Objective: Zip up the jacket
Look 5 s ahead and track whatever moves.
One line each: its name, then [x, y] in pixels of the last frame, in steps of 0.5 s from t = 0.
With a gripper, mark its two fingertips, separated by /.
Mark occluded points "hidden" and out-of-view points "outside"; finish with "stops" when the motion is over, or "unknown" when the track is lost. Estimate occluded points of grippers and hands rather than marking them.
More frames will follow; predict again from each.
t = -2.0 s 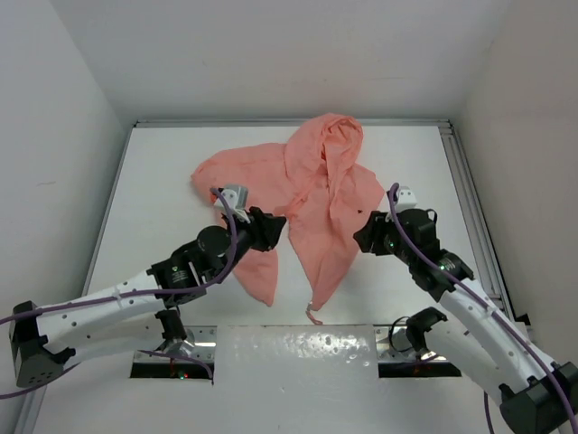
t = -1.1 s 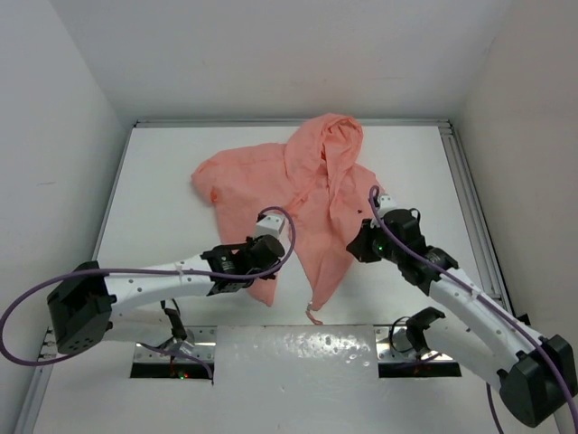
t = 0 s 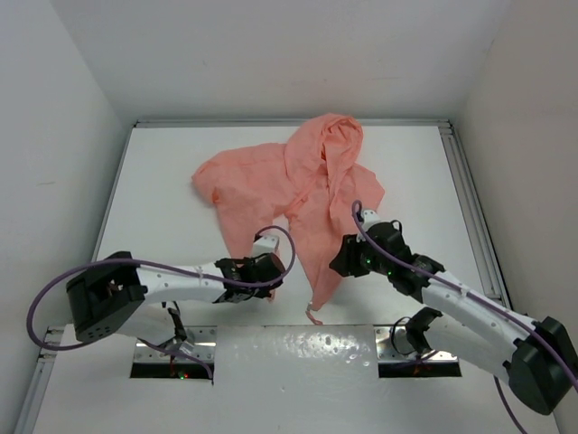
robot's left gripper: [262, 284]/[265, 284] [268, 247]/[271, 247] [266, 248]/[268, 248] [269, 248]/[272, 248] [263, 250]/[276, 249] [267, 257]/[274, 255] [268, 260]/[276, 259] [273, 258]/[279, 257] [277, 256]/[278, 255] stops
robot's right gripper: [331, 265]/[338, 263] [291, 257]/[300, 258] [280, 252]/[287, 255] [277, 251]/[277, 251] [274, 243]/[274, 243] [273, 246]/[273, 246] [274, 248]/[274, 248] [274, 250]/[274, 250] [274, 250]/[274, 250] [275, 251]/[277, 250] [278, 253]/[278, 253]

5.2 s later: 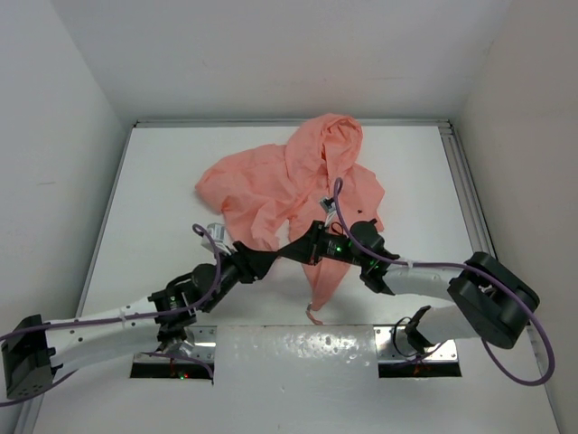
robot's left gripper: [265, 254]/[276, 253] [270, 250]/[278, 250] [274, 248]/[277, 248] [275, 248]/[276, 248] [260, 233]/[261, 233] [257, 214]/[259, 213] [260, 216]/[262, 216] stops
robot's right gripper: [278, 251]/[278, 251] [279, 251]/[279, 251] [279, 252]/[279, 252] [280, 252]/[281, 252] [314, 265]/[314, 265] [331, 292]/[336, 291] [320, 304]/[333, 302] [313, 301]/[326, 299] [319, 299]/[330, 298] [320, 301]/[330, 300] [319, 303]/[324, 302]

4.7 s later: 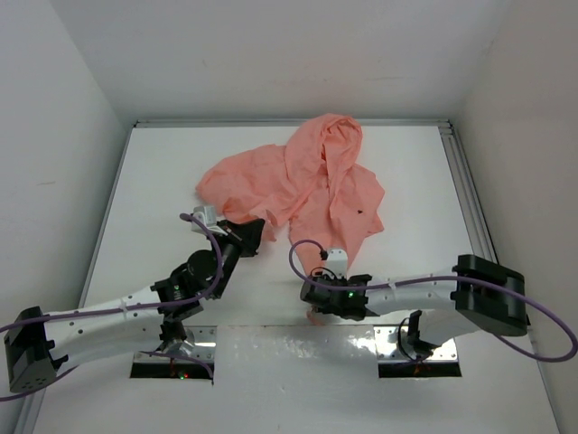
robot's left gripper: [260, 218]/[262, 218] [260, 218]/[262, 218] [269, 221]/[271, 221] [269, 220]/[271, 220] [272, 223]/[274, 223] [276, 224]/[277, 224] [277, 226]/[278, 226] [274, 225]/[276, 225] [270, 223]/[272, 222] [276, 224]/[278, 224] [278, 224]/[280, 224]
robot's right gripper: [319, 301]/[326, 301] [321, 303]/[321, 303] [306, 271]/[306, 271] [303, 229]/[303, 229] [294, 238]/[294, 238] [295, 236]/[295, 236] stops

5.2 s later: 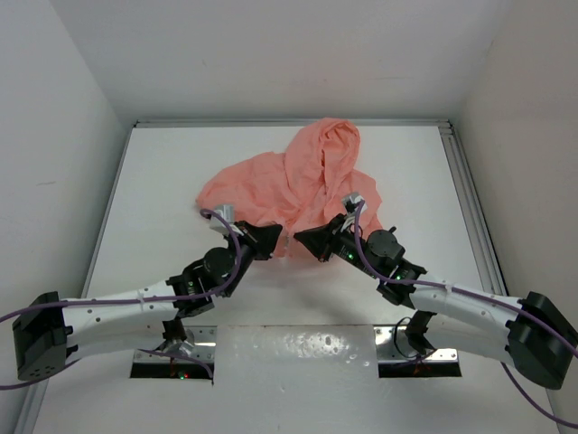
robot's left gripper: [278, 225]/[280, 224] [279, 225]/[281, 225] [279, 225]/[281, 225] [282, 227]/[284, 227] [284, 227]/[286, 227] [287, 231]/[289, 231] stops
robot's right gripper: [296, 233]/[296, 233] [297, 231]/[297, 231] [298, 230]/[298, 230] [297, 227]/[297, 227] [296, 222]/[296, 222] [302, 224]/[302, 224] [306, 227]/[306, 227] [313, 232]/[313, 232] [310, 236]/[311, 236] stops

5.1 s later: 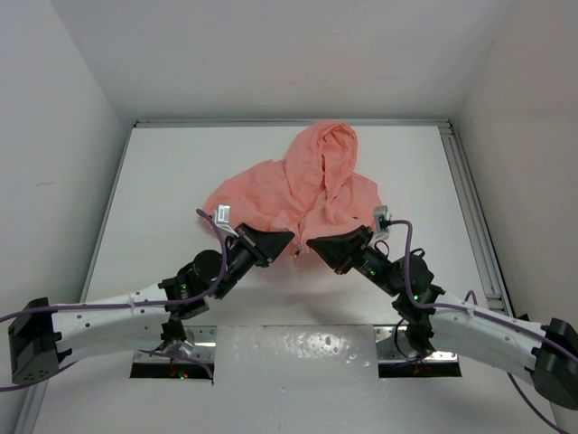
robot's left gripper: [291, 232]/[292, 232] [291, 232]/[292, 232] [292, 232]/[293, 231] [291, 231]/[292, 231] [292, 231]/[293, 231] [284, 230]/[285, 229] [275, 235]/[277, 235] [279, 238]/[281, 237] [280, 237]/[281, 237] [277, 237]/[282, 237] [266, 247]/[273, 245]
robot's right gripper: [309, 239]/[309, 239] [311, 236]/[311, 235] [310, 235]/[310, 235] [311, 235]/[311, 235] [309, 236]/[309, 236] [308, 246]/[308, 246] [317, 279]/[337, 275] [295, 245]/[300, 243] [287, 240]/[289, 239] stops

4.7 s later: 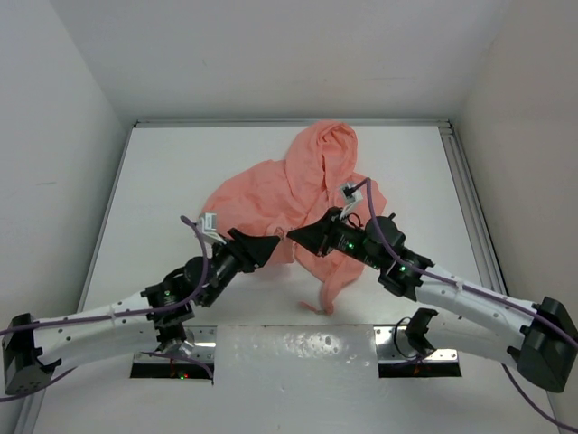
robot's left gripper: [267, 239]/[278, 236] [272, 255]/[278, 253] [280, 252]/[284, 251] [280, 249]/[284, 249] [277, 251]/[281, 251] [286, 247]/[288, 248] [285, 244]/[286, 244] [288, 245]/[291, 246] [292, 243]/[293, 243] [276, 232]/[277, 232] [270, 220]/[272, 220]
robot's right gripper: [289, 232]/[289, 232] [286, 243]/[286, 243] [287, 243]/[287, 243] [287, 244]/[287, 244] [290, 243]/[290, 243] [290, 245]/[290, 245] [291, 247]/[291, 247] [291, 248]/[291, 248] [294, 247]/[294, 247] [300, 255]/[309, 253] [313, 292]/[317, 291]

